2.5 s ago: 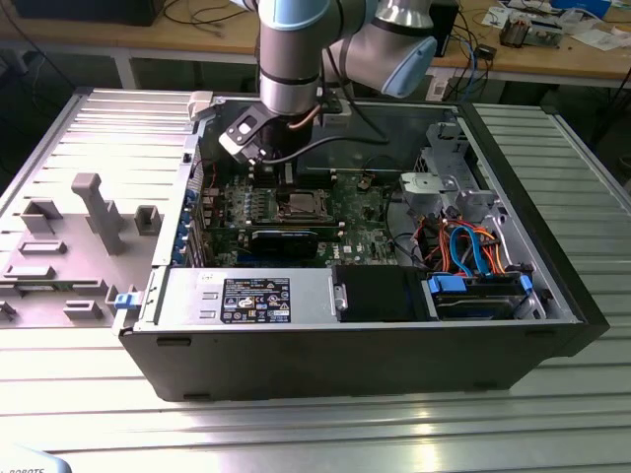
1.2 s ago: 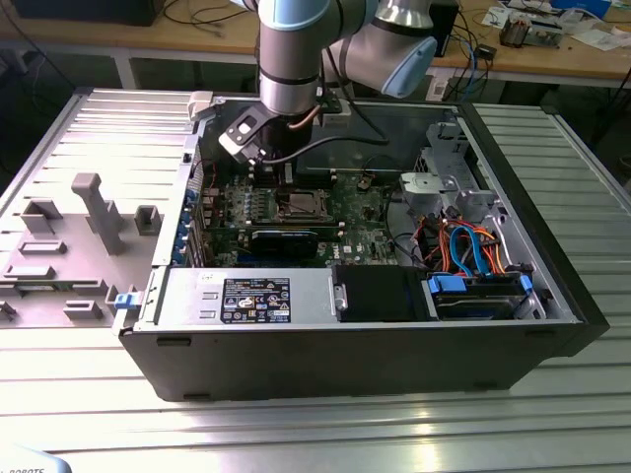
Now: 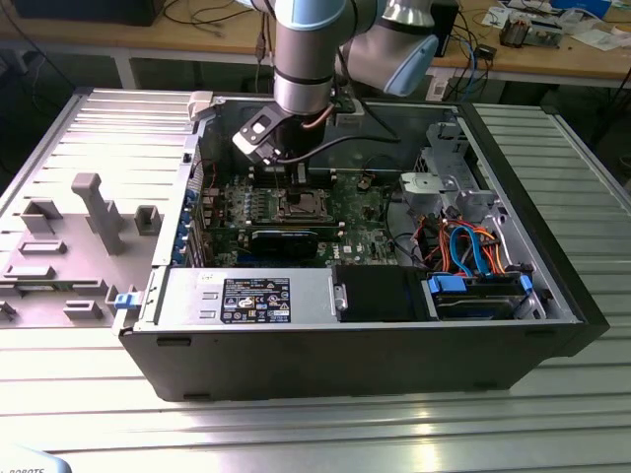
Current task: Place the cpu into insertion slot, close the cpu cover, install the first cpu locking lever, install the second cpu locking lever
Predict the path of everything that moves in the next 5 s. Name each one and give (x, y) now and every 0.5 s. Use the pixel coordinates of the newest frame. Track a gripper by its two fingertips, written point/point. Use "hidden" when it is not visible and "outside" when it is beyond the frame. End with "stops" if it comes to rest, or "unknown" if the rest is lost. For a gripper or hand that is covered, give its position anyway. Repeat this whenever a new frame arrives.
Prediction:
gripper: (290, 200)/(290, 200) (303, 200)/(303, 200) (304, 200)/(304, 200) (304, 200)/(304, 200) (304, 200)/(304, 199) (304, 199)/(304, 198) (304, 197)/(304, 197) (304, 196)/(304, 195) (304, 193)/(304, 193) (304, 190)/(304, 190) (305, 187)/(305, 187)

